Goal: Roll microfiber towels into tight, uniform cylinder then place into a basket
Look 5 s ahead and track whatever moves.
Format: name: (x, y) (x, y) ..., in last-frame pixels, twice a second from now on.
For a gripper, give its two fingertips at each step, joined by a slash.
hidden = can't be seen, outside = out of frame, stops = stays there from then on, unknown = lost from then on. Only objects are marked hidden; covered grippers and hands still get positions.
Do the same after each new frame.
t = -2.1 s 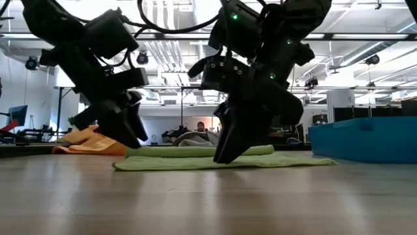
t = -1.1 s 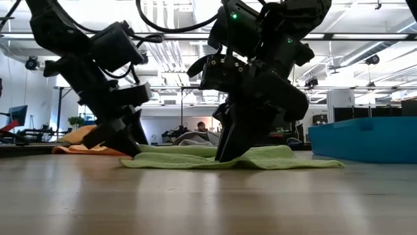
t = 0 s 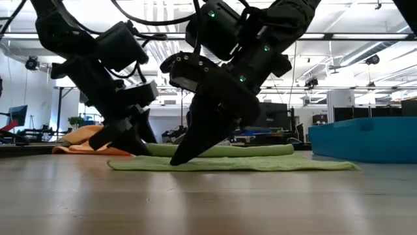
green microfiber towel: (226, 159) (228, 159) (230, 159) (230, 159) (230, 160) (230, 160) (231, 160) (223, 155) (224, 150) (233, 150) (239, 152)
robot's left gripper: (153, 145)/(148, 157) (153, 142)/(147, 153) (152, 120)/(147, 121) (163, 139)/(165, 135) (160, 155)/(162, 153) (159, 151)/(157, 150) (153, 153)/(152, 153) (150, 153)/(150, 153) (160, 134)/(160, 135) (169, 145)/(169, 145) (177, 144)/(177, 144)
robot's right gripper: (174, 170)/(174, 170) (182, 172)/(181, 171) (196, 120)/(194, 121) (246, 109)/(244, 114) (282, 147)/(275, 149) (280, 159)/(273, 159) (278, 159)/(278, 159) (271, 156)/(271, 156) (268, 138)/(268, 138) (275, 147)/(275, 147) (283, 151)/(283, 151)

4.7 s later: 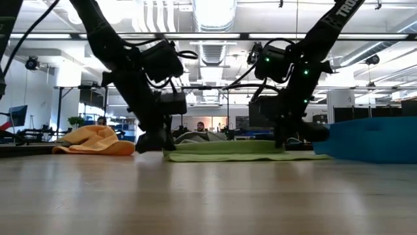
green microfiber towel: (235, 152) (242, 152) (246, 153) (251, 153) (255, 153) (258, 153) (257, 152) (256, 151) (251, 151) (245, 150) (244, 152)
blue plastic basket: (369, 140) (372, 139) (377, 128) (379, 123) (382, 117) (382, 116) (378, 128) (375, 137) stops
robot's left gripper: (172, 148)/(172, 148) (177, 145)/(177, 146) (178, 145)/(178, 145) (180, 149)/(178, 152) (191, 144)/(187, 149) (182, 151)/(175, 156) (184, 135)/(180, 139) (182, 144)/(181, 148) (180, 141)/(180, 141) (182, 141)/(182, 141) (182, 147)/(182, 147)
robot's right gripper: (276, 147)/(276, 147) (283, 150)/(283, 150) (289, 147)/(289, 147) (296, 151)/(294, 150) (303, 147)/(300, 147) (311, 147)/(309, 147) (298, 132)/(296, 132) (303, 136)/(302, 136) (303, 136)/(301, 136) (299, 146)/(299, 146) (305, 150)/(304, 150)

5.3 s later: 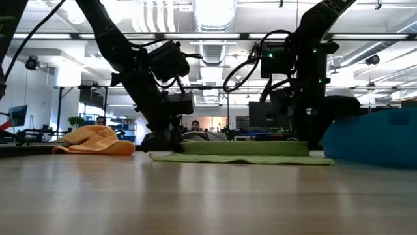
green microfiber towel: (242, 153) (242, 154) (238, 154) (234, 154) (220, 155) (204, 155) (204, 155) (214, 157) (210, 157) (207, 157) (207, 158)
robot's left gripper: (181, 147)/(180, 150) (178, 148)/(176, 152) (172, 147)/(169, 150) (159, 153)/(155, 157) (131, 157)/(126, 160) (146, 124)/(142, 126) (145, 148)/(141, 151) (146, 153)/(144, 155) (151, 148)/(150, 149) (146, 151)/(143, 155) (147, 150)/(143, 155)
robot's right gripper: (311, 150)/(304, 149) (307, 143)/(298, 143) (308, 148)/(300, 149) (283, 134)/(279, 134) (266, 162)/(263, 164) (235, 129)/(233, 132) (200, 163)/(199, 164) (207, 173)/(205, 174) (213, 178)/(213, 178) (205, 141)/(206, 145) (170, 169)/(173, 170)

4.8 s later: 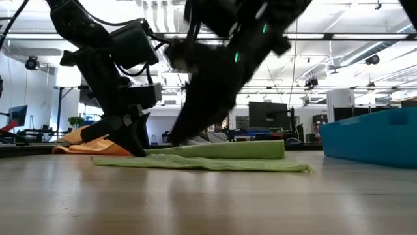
green microfiber towel: (205, 157) (210, 158) (214, 158) (218, 161) (218, 159) (216, 159) (215, 159) (215, 159) (215, 159) (216, 157) (217, 156)
robot's left gripper: (147, 150)/(143, 155) (147, 148)/(144, 152) (149, 151)/(147, 155) (153, 153)/(152, 153) (152, 150)/(149, 154) (149, 136)/(142, 141) (150, 123)/(138, 122) (157, 141)/(144, 141) (148, 163)/(134, 166) (146, 164)/(132, 168) (141, 167)/(126, 170)
robot's right gripper: (170, 141)/(173, 144) (184, 179)/(185, 181) (185, 180)/(186, 182) (188, 182)/(188, 185) (189, 170)/(189, 173) (200, 147)/(198, 153) (271, 135)/(262, 141) (287, 118)/(283, 119) (290, 150)/(284, 146) (282, 152)/(281, 151) (281, 148)/(280, 148)

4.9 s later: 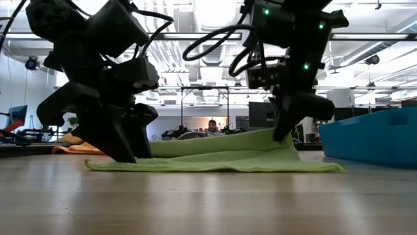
green microfiber towel: (218, 155) (212, 159) (211, 161) (210, 162) (209, 163) (208, 164) (207, 164) stops
robot's left gripper: (142, 167)/(127, 170) (140, 165)/(125, 167) (138, 165)/(124, 168) (137, 163)/(124, 165) (137, 163)/(124, 164) (136, 163)/(124, 165) (137, 148)/(126, 147) (159, 110)/(154, 107) (162, 131)/(157, 128) (153, 159)/(145, 158) (153, 138)/(146, 136)
robot's right gripper: (277, 141)/(277, 141) (279, 154)/(276, 150) (280, 154)/(280, 154) (282, 165)/(278, 161) (280, 131)/(272, 129) (277, 137)/(277, 137) (281, 163)/(281, 163) (263, 138)/(263, 138) (264, 103)/(268, 109) (264, 135)/(269, 142) (278, 163)/(280, 165)

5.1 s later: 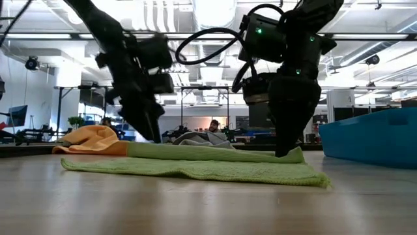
green microfiber towel: (205, 166) (205, 165) (205, 163) (208, 157) (210, 150) (222, 149) (231, 150) (228, 152) (224, 155) (222, 157) (220, 158)
robot's left gripper: (157, 142)/(150, 141) (149, 157)/(140, 155) (137, 156)/(137, 156) (139, 141)/(139, 141) (149, 130)/(149, 130) (163, 131)/(163, 131) (183, 134)/(183, 134) (179, 140)/(179, 140) (170, 143)/(168, 146) (162, 146)/(158, 151) (162, 126)/(159, 130)
robot's right gripper: (280, 164)/(280, 165) (280, 164)/(280, 165) (277, 159)/(277, 159) (268, 140)/(268, 140) (275, 135)/(275, 135) (279, 138)/(279, 138) (284, 144)/(284, 144) (287, 150)/(286, 148) (279, 147)/(279, 145) (279, 155)/(279, 153) (279, 163)/(278, 162)

